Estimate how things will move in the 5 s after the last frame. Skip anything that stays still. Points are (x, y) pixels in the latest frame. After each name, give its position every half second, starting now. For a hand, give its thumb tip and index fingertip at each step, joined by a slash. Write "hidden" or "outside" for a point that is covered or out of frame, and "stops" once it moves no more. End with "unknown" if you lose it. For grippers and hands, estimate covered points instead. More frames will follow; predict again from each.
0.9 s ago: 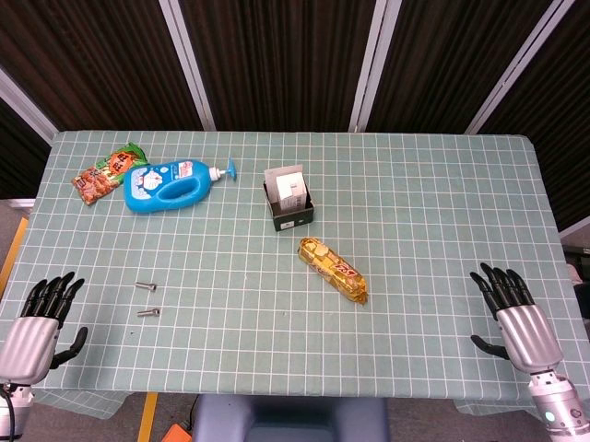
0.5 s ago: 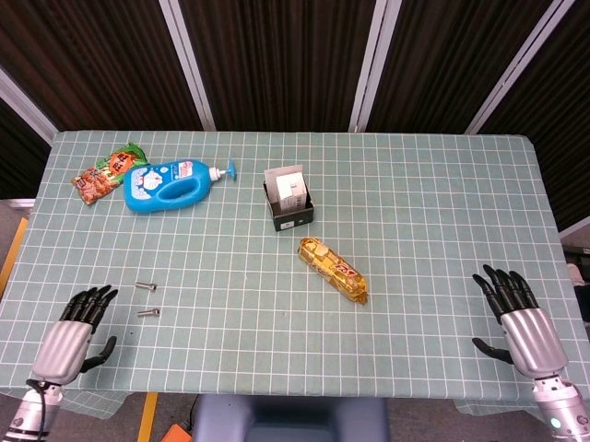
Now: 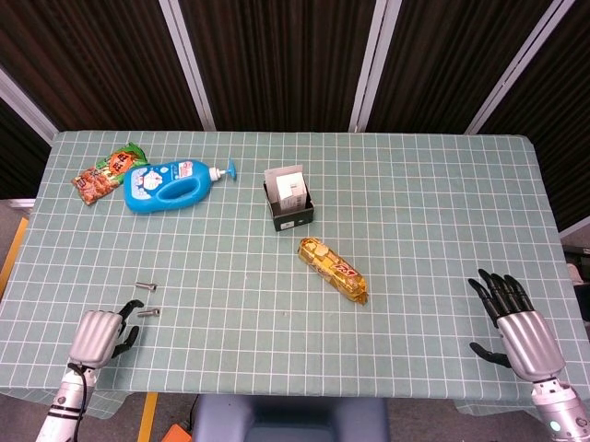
left hand: (136, 327)/(143, 305) (142, 321)/(145, 309) (142, 316)/(143, 307) (141, 313)/(141, 306) (144, 311)/(143, 304) (146, 311)/(147, 302) (147, 311)/(150, 297) (121, 292)/(123, 274) (130, 288)/(133, 272) (136, 288)/(139, 276) (139, 289)/(140, 282)

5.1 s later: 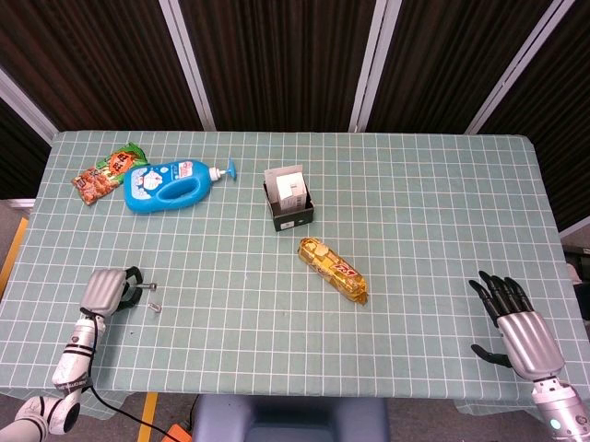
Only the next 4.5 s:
silver metal bolt: (147, 286) (147, 283) (148, 283) (146, 285) (139, 286) hidden hidden hidden hidden (128, 290)
left hand: (139, 288)/(140, 283) (139, 286)/(139, 281) (141, 285)/(141, 280) (136, 288)/(137, 281) (131, 289)/(133, 280) (124, 289)/(126, 280) (126, 290)/(128, 282) (130, 291)/(135, 281) (131, 293)/(140, 272) (129, 311)/(137, 270)

